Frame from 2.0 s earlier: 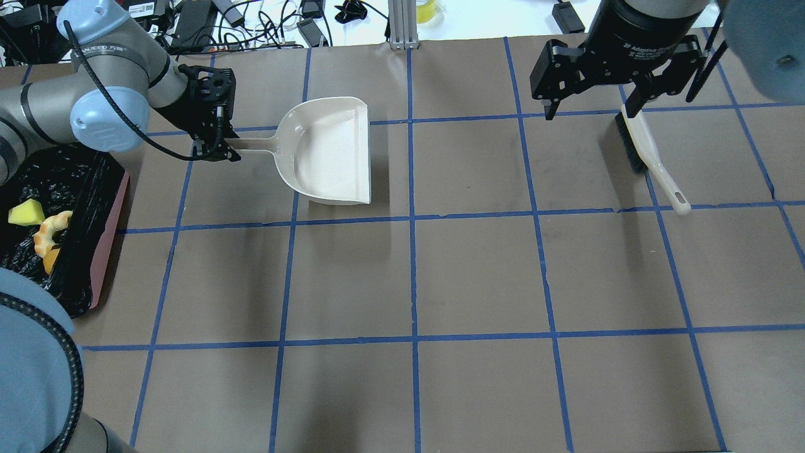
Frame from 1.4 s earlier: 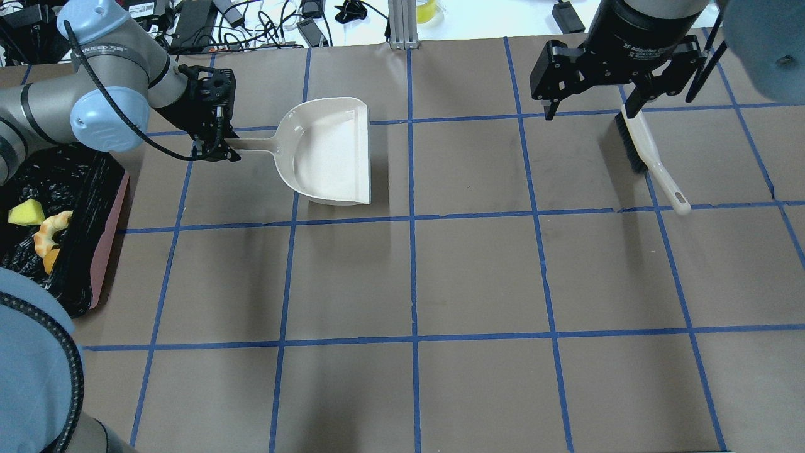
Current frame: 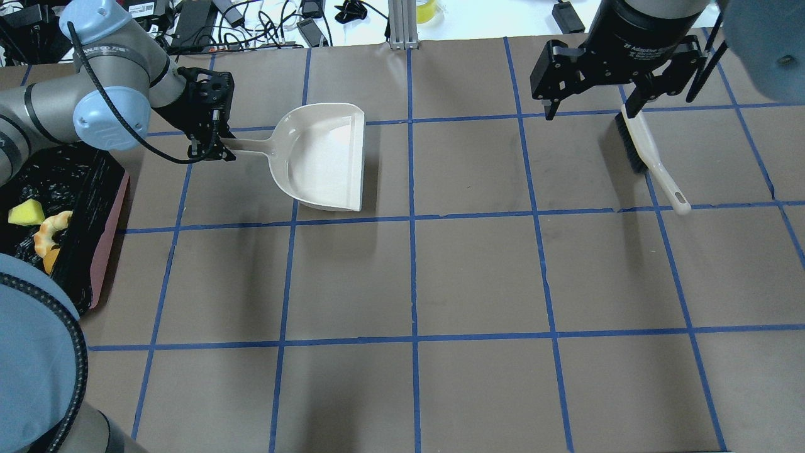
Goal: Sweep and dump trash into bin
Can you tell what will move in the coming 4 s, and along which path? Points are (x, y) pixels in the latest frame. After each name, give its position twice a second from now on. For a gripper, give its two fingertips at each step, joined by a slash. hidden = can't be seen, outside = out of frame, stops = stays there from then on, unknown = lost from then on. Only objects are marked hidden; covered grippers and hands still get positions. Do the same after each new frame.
white plastic dustpan: (312, 155) (292, 164) (288, 169) (285, 174) stops
robot's left gripper: (227, 145)/(224, 159) (214, 141)/(210, 155) (213, 144)/(209, 158) (210, 145)/(205, 160) (176, 114)/(177, 146) (165, 99)/(186, 128) (160, 110)/(210, 125) (181, 138)/(247, 147) (175, 138)/(243, 144)

